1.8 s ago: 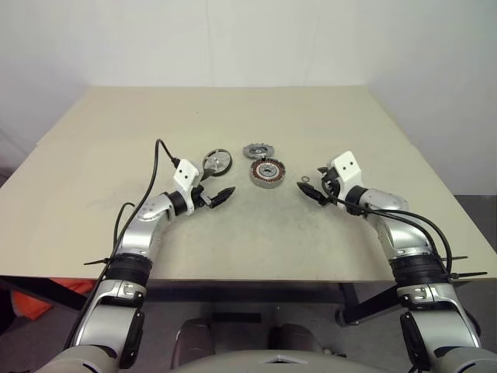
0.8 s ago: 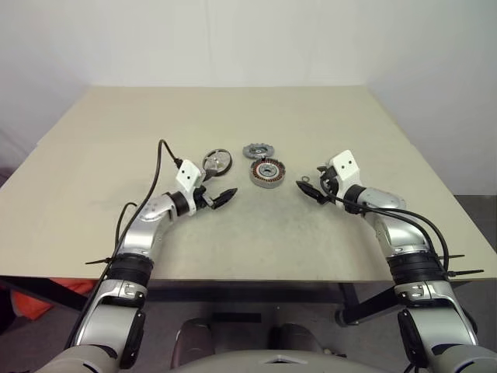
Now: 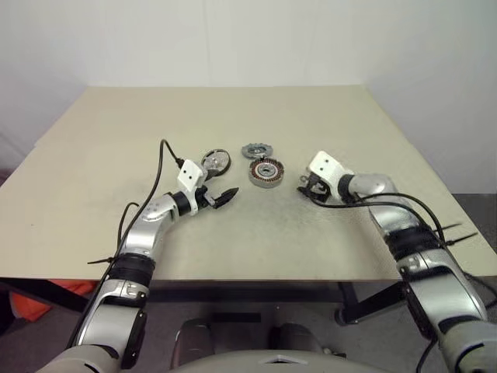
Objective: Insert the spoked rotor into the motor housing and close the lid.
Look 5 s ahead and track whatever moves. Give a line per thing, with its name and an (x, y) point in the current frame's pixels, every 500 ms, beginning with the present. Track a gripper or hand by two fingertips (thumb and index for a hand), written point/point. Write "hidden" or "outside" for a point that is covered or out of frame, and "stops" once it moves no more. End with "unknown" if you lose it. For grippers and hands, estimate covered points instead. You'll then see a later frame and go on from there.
motor housing with copper coils: (266, 173) (266, 172) (266, 172) (266, 172) (265, 171) (266, 169) (261, 171) (258, 190) (253, 206) stops
gray notched lid: (257, 151) (258, 150) (258, 150) (258, 150) (258, 148) (259, 148) (256, 150) (253, 165) (249, 177) stops
left gripper: (219, 170)/(238, 188) (217, 171)/(238, 188) (216, 173)/(236, 190) (215, 175)/(235, 192) (215, 175)/(235, 192) (216, 176)/(236, 193) (216, 176)/(237, 192) (214, 175)/(235, 191) (212, 175)/(234, 191) (210, 173)/(231, 190) (210, 177)/(229, 195)
right gripper: (297, 188)/(308, 169) (274, 191)/(283, 166) (274, 194)/(280, 169) (266, 189)/(272, 166) (265, 183)/(270, 162) (262, 180)/(269, 162) (261, 181)/(268, 163) (260, 200)/(268, 181) (255, 217)/(264, 195) (256, 222)/(262, 197) (275, 181)/(284, 166)

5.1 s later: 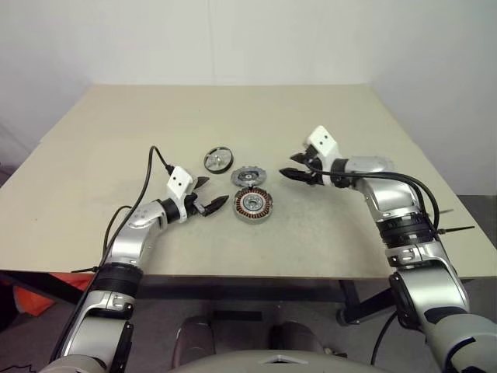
small metal washer: hidden (304, 176) (304, 176) (305, 176) (303, 172) (254, 188) (252, 198) (251, 202) hidden hidden hidden
right gripper: (280, 171)/(290, 158) (298, 172)/(311, 163) (301, 176)/(315, 169) (302, 178)/(307, 174) (300, 173)/(304, 169) (251, 189)/(256, 186) (249, 199)/(253, 196) (247, 203)/(254, 197) (245, 204)/(258, 188) (245, 199)/(256, 189) (246, 195)/(253, 189)

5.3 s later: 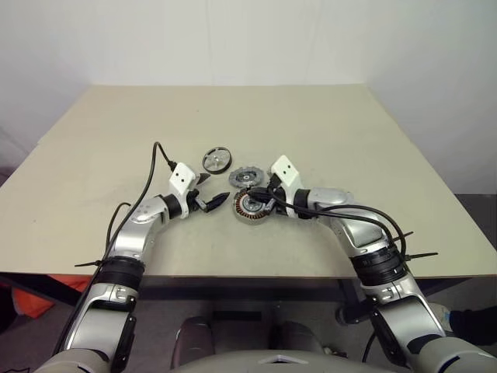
motor housing with copper coils: (252, 205) (252, 205) (253, 206) (258, 207) (264, 208) stops
gray notched lid: (246, 177) (246, 177) (248, 178) (252, 179) (259, 180) stops
spoked rotor: (217, 160) (217, 161) (218, 161) (223, 161) (233, 160) (239, 159) (239, 159) (238, 159) (235, 155) (233, 152) (253, 181)
small metal washer: (252, 203) (252, 203) (254, 203) (258, 204) (265, 205) (268, 206) (268, 206) (268, 206) (267, 206) (267, 207) hidden
left gripper: (210, 174)/(230, 192) (207, 173)/(227, 189) (197, 172)/(220, 178) (198, 167)/(220, 162) (215, 158)/(229, 150) (228, 160)/(235, 153) (232, 163)/(238, 159) (231, 164)/(237, 159) (229, 163)/(233, 158) (226, 162)/(229, 156) (245, 188)/(247, 183)
right gripper: (246, 193)/(252, 190) (248, 195)/(252, 192) (250, 184)/(255, 181) (256, 179)/(260, 176) (260, 177)/(264, 174) (262, 174)/(266, 172) (264, 173)/(267, 170) (270, 174)/(274, 172) (285, 178)/(289, 176) (301, 183)/(304, 180) (304, 195)/(308, 193)

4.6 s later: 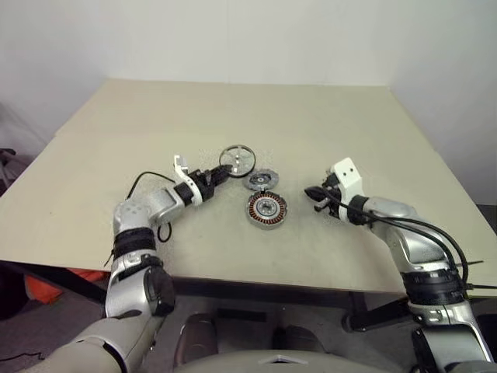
spoked rotor: (237, 161) (257, 186) (265, 201) (265, 204) (265, 204) (264, 206) stops
left gripper: (230, 170)/(233, 166) (248, 193)/(251, 188) (257, 207)/(260, 202) (258, 209)/(260, 204) (256, 208)/(259, 201) (250, 199)/(253, 192) (241, 185)/(244, 180) (229, 175)/(233, 172) (222, 173)/(226, 170) (215, 171)/(218, 169) (213, 171)/(217, 169)
right gripper: (304, 190)/(308, 188) (304, 196)/(308, 194) (304, 196)/(308, 194) (303, 194)/(307, 191) (302, 192)/(306, 189) (292, 189)/(296, 186) (276, 184)/(280, 181) (261, 187)/(265, 184) (257, 196)/(261, 194) (254, 204)/(258, 201) (254, 204)/(258, 202)

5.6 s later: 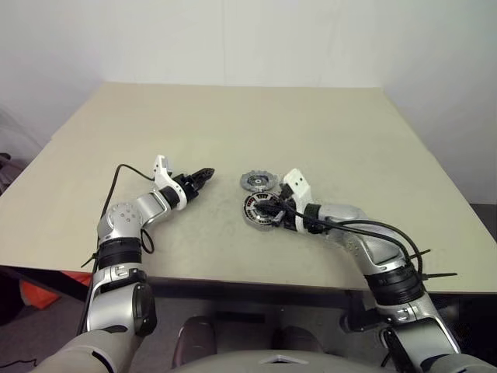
motor housing with copper coils: (262, 211) (261, 211) (263, 211) (258, 211) (256, 210) (257, 210) (257, 210) (257, 210) (257, 210) (257, 210) (298, 192)
gray notched lid: (259, 181) (256, 181) (258, 182) (254, 181) (252, 180) (252, 180) (252, 180) (252, 180) (252, 180) hidden (285, 167)
spoked rotor: (262, 209) (261, 209) (263, 210) (258, 209) (256, 208) (257, 207) (257, 207) (257, 207) (257, 207) (257, 207) (298, 190)
left gripper: (211, 172)/(215, 169) (213, 171)/(217, 169) (219, 174)/(222, 172) (228, 185)/(233, 183) (229, 193)/(238, 200) (229, 197)/(239, 207) stops
right gripper: (254, 205)/(258, 203) (261, 200)/(265, 197) (271, 183)/(274, 180) (286, 212)/(285, 200) (283, 222)/(279, 208) (278, 219)/(275, 204) stops
human hand: outside (469, 178)/(461, 176) (456, 172)/(449, 170) (443, 164)/(437, 162) (449, 169)/(440, 167) (447, 173)/(438, 170) (445, 175)/(436, 171) (446, 174)/(438, 172) (431, 152)/(412, 147) (279, 201)/(234, 204) (317, 182)/(276, 192)

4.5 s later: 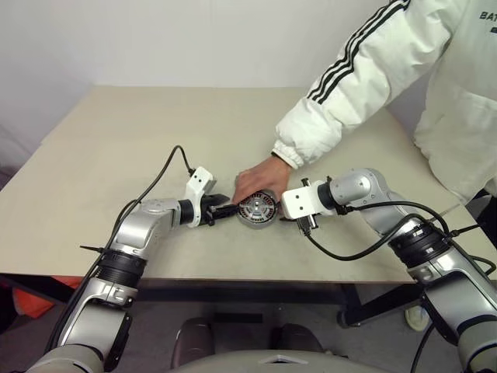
motor housing with copper coils: (257, 210) (298, 192) (315, 192) (316, 192) (315, 192) (315, 192) (314, 192) (314, 192) (321, 189) (316, 186) (310, 183)
gray notched lid: hidden (285, 167) (303, 166) (304, 166) (303, 166) (303, 165) (303, 165) (304, 166) (338, 172) hidden hidden
spoked rotor: (257, 207) (298, 190) (315, 190) (317, 190) (316, 190) (315, 189) (315, 189) (315, 189) (322, 186) (316, 183) (311, 180)
left gripper: (230, 198)/(240, 207) (228, 199)/(238, 208) (228, 200)/(238, 209) (241, 196)/(252, 204) (252, 194)/(263, 202) (248, 195)/(259, 203) (245, 195)/(255, 203) stops
right gripper: (279, 219)/(275, 204) (279, 219)/(275, 205) (278, 218)/(274, 204) (290, 189)/(296, 179) (328, 208)/(337, 186) (323, 208)/(329, 186) (319, 211)/(325, 188) (321, 213)/(326, 189) (322, 204)/(326, 186) (312, 197)/(321, 183) (303, 193)/(314, 180)
human hand: (279, 201)/(234, 204) (317, 182)/(276, 192) (444, 187)/(414, 185) outside outside outside outside outside outside outside outside

